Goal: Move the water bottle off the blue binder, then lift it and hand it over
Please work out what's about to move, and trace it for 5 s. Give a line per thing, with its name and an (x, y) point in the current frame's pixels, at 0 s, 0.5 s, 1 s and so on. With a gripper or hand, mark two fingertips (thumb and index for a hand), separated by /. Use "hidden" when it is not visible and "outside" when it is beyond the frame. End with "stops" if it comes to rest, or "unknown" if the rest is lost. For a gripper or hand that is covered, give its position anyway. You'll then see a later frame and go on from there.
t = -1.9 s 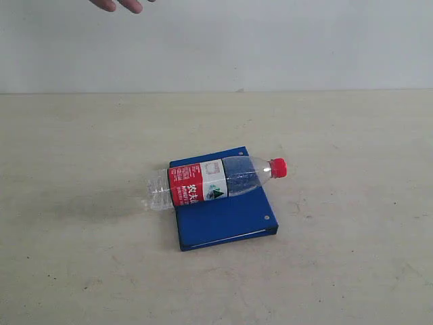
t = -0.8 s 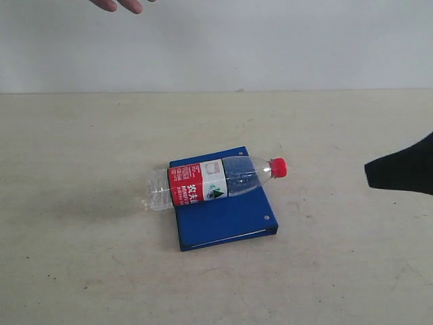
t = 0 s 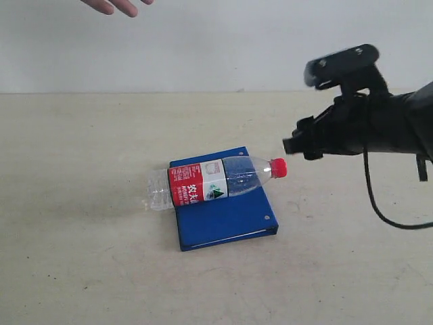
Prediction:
clear water bottle with red cap: (212, 181) (212, 181) (212, 181) (212, 181) (210, 181) (201, 172) (201, 153) (221, 141) (253, 142) (283, 150) (287, 155)
human hand: (123, 0)/(154, 0) (122, 0)/(152, 0) (122, 0)/(152, 0) (120, 0)/(150, 0) (118, 0)/(146, 1) (115, 0)/(142, 1) (112, 0)/(139, 0) (110, 0)/(138, 1) (109, 0)/(137, 1) (108, 0)/(136, 1) (108, 0)/(136, 4)
robot's right gripper: (296, 138)/(335, 126) (280, 152)/(300, 187) (275, 154)/(291, 188) (272, 148)/(287, 180) (272, 162)/(280, 180) (256, 147)/(264, 163) (247, 130)/(253, 144) (255, 98)/(264, 108) (290, 69)/(304, 74) (346, 54)/(346, 54) (350, 77)/(376, 71)

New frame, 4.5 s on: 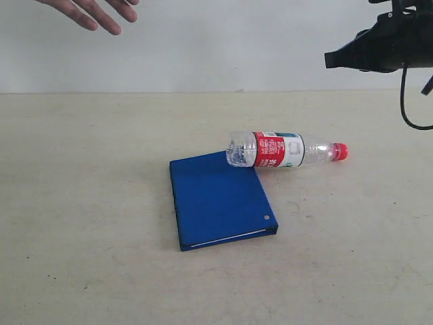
clear water bottle with red cap: (283, 150) (287, 155) (290, 159) (291, 160) (291, 160) (291, 160) (291, 160) (291, 160) (291, 160) (290, 159) (326, 137)
human hand: (108, 0)/(136, 1) (108, 0)/(136, 4) (107, 0)/(135, 8) (106, 0)/(134, 9) (105, 0)/(133, 9) (104, 0)/(131, 9) (105, 0)/(133, 10) (109, 0)/(137, 9) (113, 0)/(141, 15) (116, 0)/(145, 14) (149, 0)/(179, 24)
robot's right gripper: (346, 54)/(346, 54) (350, 77)/(376, 71) (365, 2)/outside (400, 126)/outside outside (374, 113)/(405, 121) (322, 108)/(337, 132) (320, 118)/(339, 158) (325, 130)/(345, 168) (330, 149)/(341, 170) (360, 106)/(371, 121)

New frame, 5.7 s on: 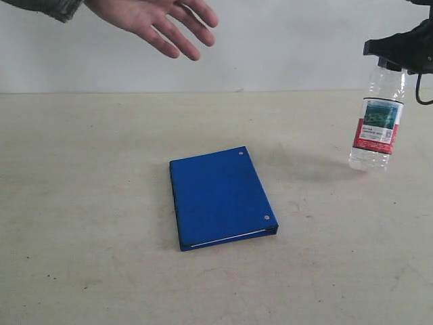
clear water bottle with red cap: (380, 115) (383, 109) (386, 103) stops
human hand: (184, 0)/(215, 23) (179, 0)/(210, 17) (175, 0)/(205, 12) (157, 0)/(187, 0) (179, 0)/(211, 3) (179, 0)/(212, 15) (175, 0)/(207, 8) (172, 0)/(202, 0) (178, 0)/(209, 0) (173, 0)/(203, 0) (173, 0)/(203, 0)
robot's left gripper: outside outside outside outside outside outside (123, 181)/(131, 172) (148, 204)/(163, 179) (176, 209)/(195, 192) (187, 192)/(201, 181) (182, 192)/(184, 190)
robot's right gripper: (381, 63)/(401, 65) (385, 49)/(405, 47) outside (230, 119)/(260, 119) (253, 188)/(283, 187) (266, 196)/(298, 198) (273, 180)/(302, 188) (253, 176)/(278, 184) (236, 180)/(256, 191) (228, 171)/(246, 183) (240, 150)/(259, 161)

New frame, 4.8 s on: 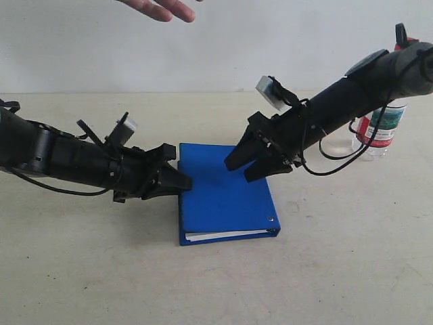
blue binder: (227, 194) (222, 198) (222, 202) (219, 204) (218, 198) (222, 180) (225, 162) (252, 154) (257, 116) (235, 40) (231, 24)
human hand: (173, 0)/(202, 0) (175, 0)/(204, 0) (175, 0)/(204, 0) (175, 0)/(204, 0) (170, 0)/(201, 0) (160, 0)/(195, 0) (150, 1)/(189, 0) (184, 20)/(225, 0) (205, 23)/(239, 0) (206, 3)/(224, 0) (206, 1)/(223, 0)
robot's left gripper: (188, 188)/(190, 186) (186, 183)/(187, 182) (190, 182)/(191, 181) (190, 182)/(191, 182) (171, 192)/(173, 192) (126, 171)/(146, 170) (95, 99)/(102, 99) (16, 81)/(19, 81) outside outside outside
robot's right gripper: (227, 166)/(244, 177) (278, 152)/(298, 167) (265, 160)/(289, 178) (232, 172)/(251, 185) (235, 162)/(244, 168) (235, 151)/(241, 155) (251, 114)/(258, 115) (285, 80)/(293, 78) (283, 35)/(294, 28) outside outside

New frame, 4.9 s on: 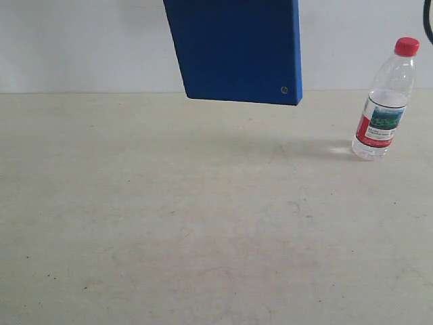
blue binder: (234, 22) (219, 36) (205, 50) (202, 50) (220, 49) (221, 53) (216, 42) (215, 53) (223, 61) (200, 75) (200, 75)
human hand: (208, 0)/(225, 0) (196, 7)/(212, 0) (184, 14)/(198, 0) (179, 7)/(194, 0) (196, 3)/(212, 0) (198, 6)/(212, 0) (192, 1)/(207, 0) (192, 7)/(206, 0) (199, 11)/(213, 0) (181, 41)/(192, 16) (181, 46)/(190, 18)
robot's right gripper: outside outside outside outside (427, 281)/(427, 281) outside outside outside stops

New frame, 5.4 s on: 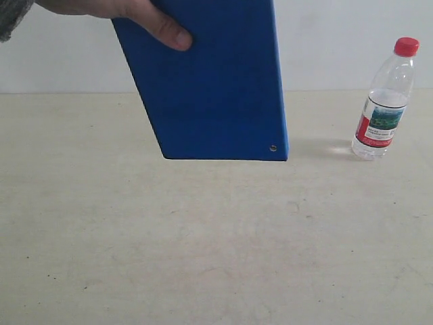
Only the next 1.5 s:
blue binder: (205, 73) (208, 95) (211, 88) (206, 82)
human hand: (185, 43)/(195, 15) (189, 71)/(198, 36) (195, 64)/(203, 30) (191, 58)/(199, 24)

